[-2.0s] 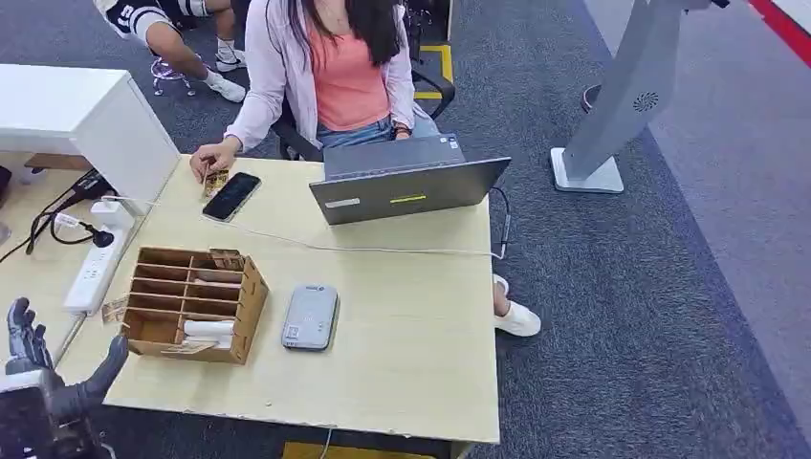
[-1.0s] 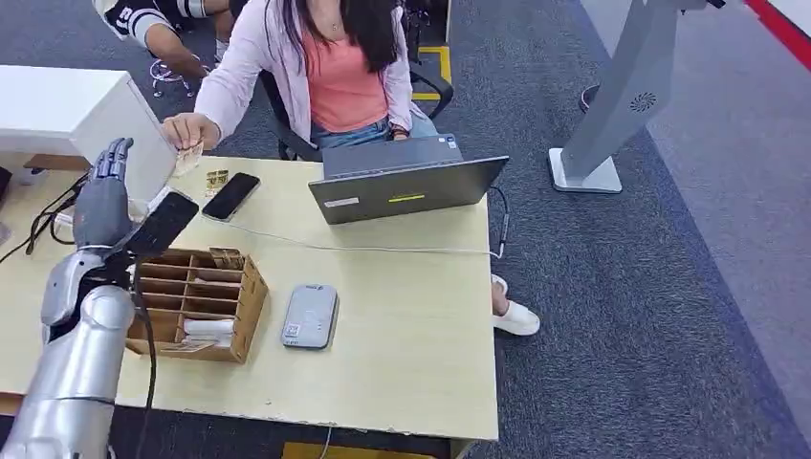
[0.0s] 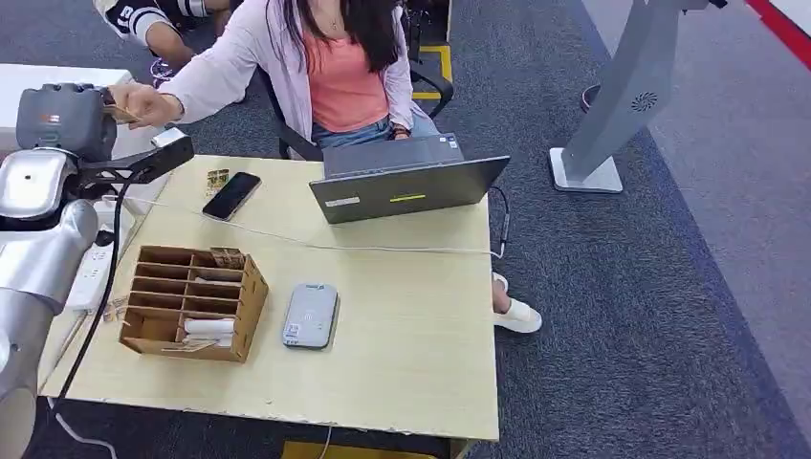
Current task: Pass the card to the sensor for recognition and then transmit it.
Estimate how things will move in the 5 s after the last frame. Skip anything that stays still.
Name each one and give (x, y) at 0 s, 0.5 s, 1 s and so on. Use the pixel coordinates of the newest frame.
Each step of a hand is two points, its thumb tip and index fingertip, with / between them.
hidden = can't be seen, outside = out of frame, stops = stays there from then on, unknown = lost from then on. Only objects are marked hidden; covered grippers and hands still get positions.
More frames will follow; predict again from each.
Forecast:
small yellow printed card: (120, 113) (181, 137) (239, 172) (293, 225) (314, 258) (309, 297) (308, 302) (266, 212) (131, 113) (105, 99) (201, 177)
left robot hand: (110, 123)/(108, 95) (173, 146)/(170, 120) (231, 181)/(231, 156) (283, 233)/(289, 210) (305, 264)/(312, 241) (303, 303)/(312, 280) (302, 307)/(310, 284) (260, 221)/(262, 200) (121, 121)/(117, 98) (88, 102)/(77, 65) (127, 143)/(96, 49)
human hand on the right: (130, 112)/(122, 119) (185, 147)/(176, 155) (217, 171)/(210, 179) (215, 176)/(211, 186) (214, 177)/(212, 189) (214, 177)/(212, 189) (214, 177)/(212, 190) (214, 177)/(212, 190) (186, 126)/(190, 145) (119, 97)/(114, 114) (207, 161)/(198, 170)

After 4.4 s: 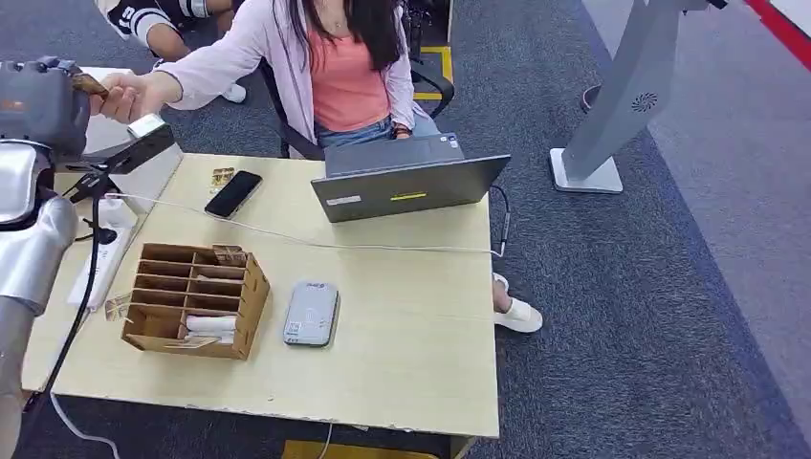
small yellow printed card: (86, 84) (182, 162) (201, 188) stops
left robot hand: (80, 94)/(73, 68) (119, 135)/(92, 53) (217, 249)/(206, 170) (252, 326)/(255, 251) (244, 355)/(247, 280) (224, 373)/(222, 297) (201, 372)/(193, 296) (190, 364)/(180, 295) (189, 357)/(182, 305) (189, 350)/(184, 315) (184, 343)/(184, 323)
human hand on the right: (101, 84)/(98, 103) (189, 148)/(181, 159) (210, 173)/(201, 183) stops

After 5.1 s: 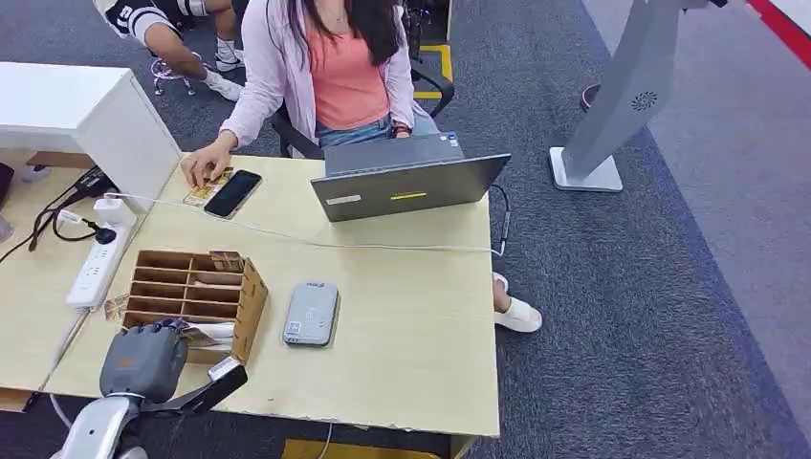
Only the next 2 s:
yellow-brown printed card: (198, 333) (167, 270) (117, 152) (91, 109) (76, 84)
left robot hand: (182, 341)/(184, 325) (153, 279)/(151, 260) (99, 153)/(89, 131) (75, 116)/(71, 87) (61, 94)/(61, 61)
human hand on the right: (212, 176)/(200, 186) (213, 176)/(201, 186) (204, 142)/(193, 171) (138, 106)/(130, 128) (99, 84)/(93, 101)

